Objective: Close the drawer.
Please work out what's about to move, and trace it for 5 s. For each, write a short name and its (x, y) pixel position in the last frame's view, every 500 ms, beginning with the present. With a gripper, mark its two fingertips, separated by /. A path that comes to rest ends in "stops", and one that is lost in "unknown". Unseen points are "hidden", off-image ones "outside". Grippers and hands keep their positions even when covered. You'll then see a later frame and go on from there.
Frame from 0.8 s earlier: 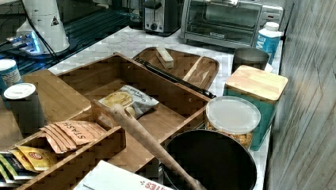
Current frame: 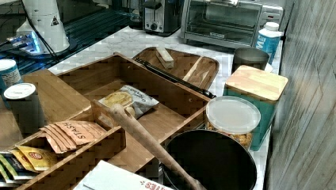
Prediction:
wooden drawer with black handle: (132, 102) (132, 102) (132, 102) (132, 102) (132, 102) (127, 106) (112, 115) (86, 133) (70, 143) (64, 147) (64, 147)
small bag of chips: (129, 102) (129, 102) (129, 102) (129, 102) (129, 102) (123, 105) (119, 107) hidden hidden hidden hidden
black robot gripper: outside outside (181, 54)/(184, 55) (184, 67)/(187, 68) (186, 80)/(190, 81) (179, 83)/(182, 84) (164, 91)/(168, 93) (142, 104)/(146, 105) (127, 108)/(131, 110) (121, 110)/(125, 112) (121, 110)/(125, 112)

